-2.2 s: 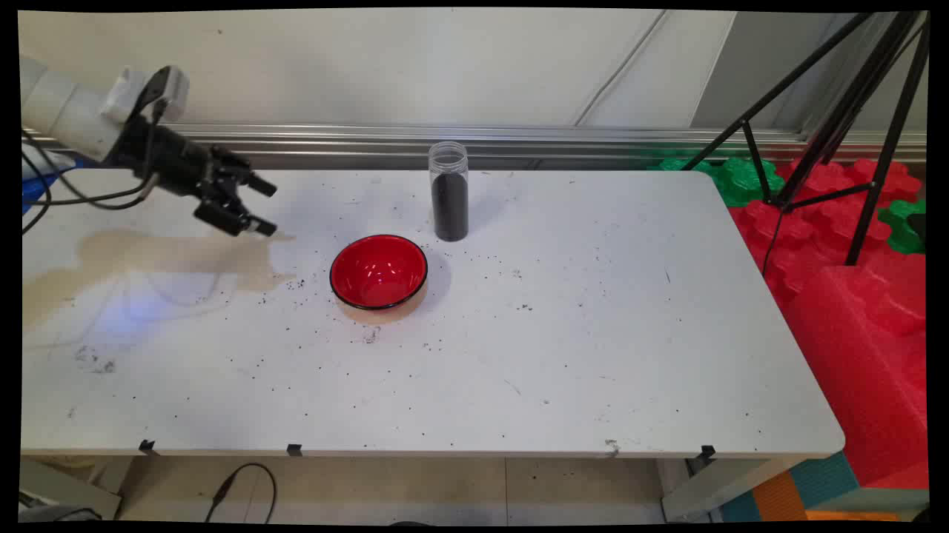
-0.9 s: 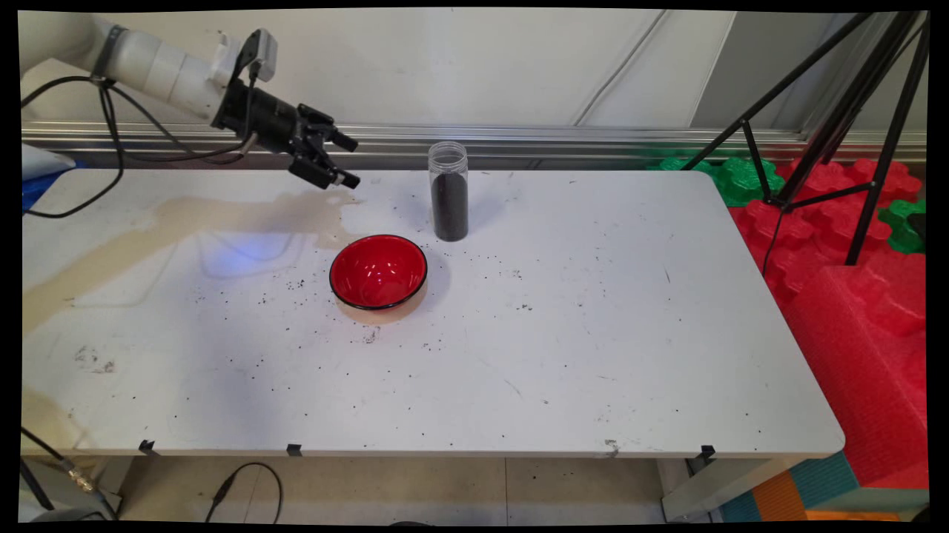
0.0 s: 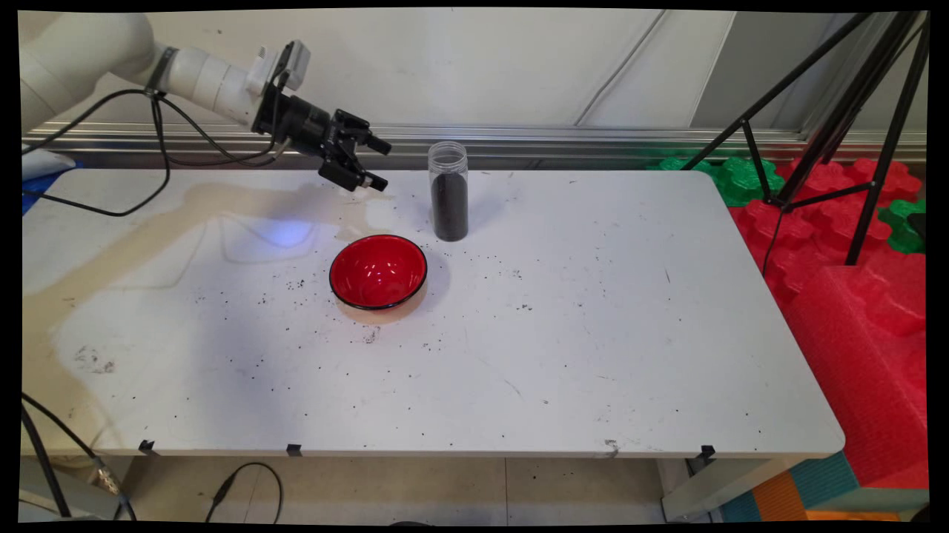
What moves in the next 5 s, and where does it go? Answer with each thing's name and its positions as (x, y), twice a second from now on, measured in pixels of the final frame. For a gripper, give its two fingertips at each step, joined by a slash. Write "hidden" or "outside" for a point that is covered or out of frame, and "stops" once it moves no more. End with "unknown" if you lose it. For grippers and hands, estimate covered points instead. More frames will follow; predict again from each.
clear bottle of black seeds: (449, 191) (449, 191) (449, 191) (449, 191) (449, 191) (449, 191) (449, 191) (451, 189) (453, 187) (451, 179) (445, 164)
black two-finger gripper: (385, 187)/(389, 150) (399, 192)/(405, 156) (412, 196)/(418, 162) (424, 203)/(428, 168) (437, 208)/(440, 172) (451, 208)/(454, 173) (459, 205)/(461, 172) (463, 201)/(464, 172) (467, 196)/(467, 173) (466, 187)/(466, 167) (461, 172)/(461, 153)

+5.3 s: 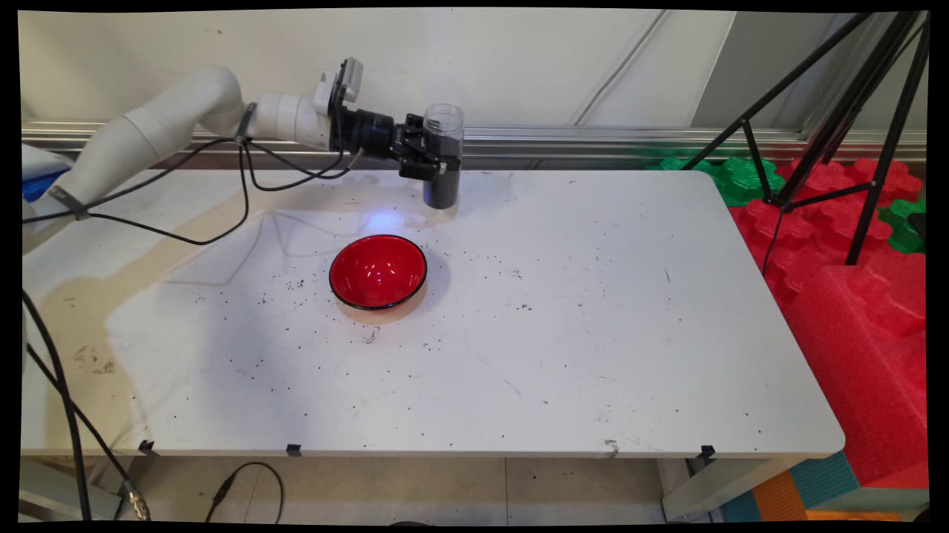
clear bottle of black seeds: (442, 155) (428, 153) (416, 154) (401, 154) (383, 160) (368, 168) (364, 176) stops
black two-finger gripper: (458, 164)/(458, 145) (444, 164)/(446, 142) (432, 166)/(435, 143) (416, 169)/(419, 143) (398, 180)/(402, 149) (384, 190)/(388, 155) (378, 198)/(384, 162) (376, 201)/(381, 165) (376, 199)/(381, 166) (376, 196)/(382, 168) (378, 192)/(383, 170)

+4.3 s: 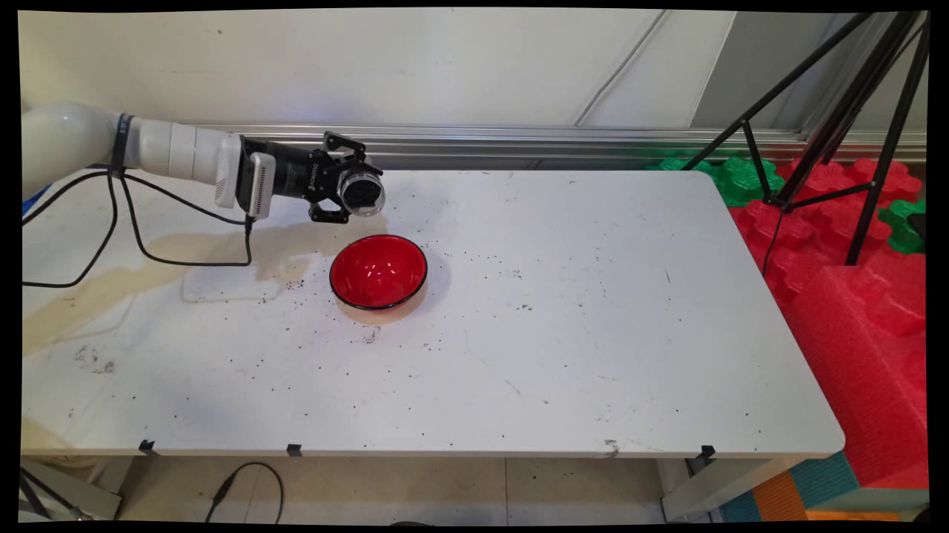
black two-finger gripper: (375, 198)/(381, 167) (377, 194)/(382, 170) (380, 190)/(384, 171) (382, 186)/(386, 172) stops

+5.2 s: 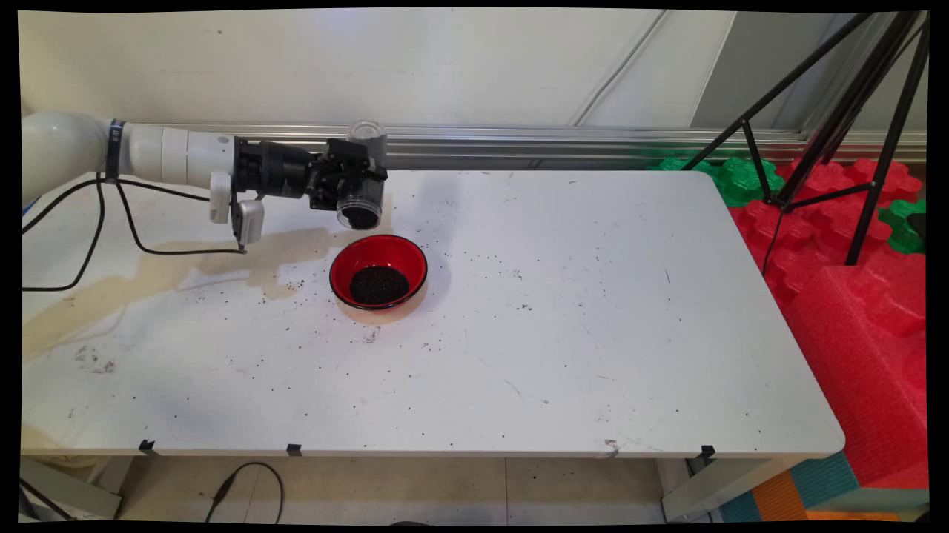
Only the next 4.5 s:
clear bottle of black seeds: (362, 175) (365, 174) (367, 161) (370, 138) (374, 126) (379, 126) (391, 134) (406, 143) (419, 153) (432, 163)
black two-finger gripper: (381, 184)/(385, 172) (382, 184)/(387, 160) (384, 177)/(388, 144) (390, 157)/(390, 123) (394, 142)/(390, 112) (400, 141)/(395, 116) (411, 143)/(405, 121) (426, 149)/(419, 130) (440, 157)/(433, 140) (452, 164)/(445, 150)

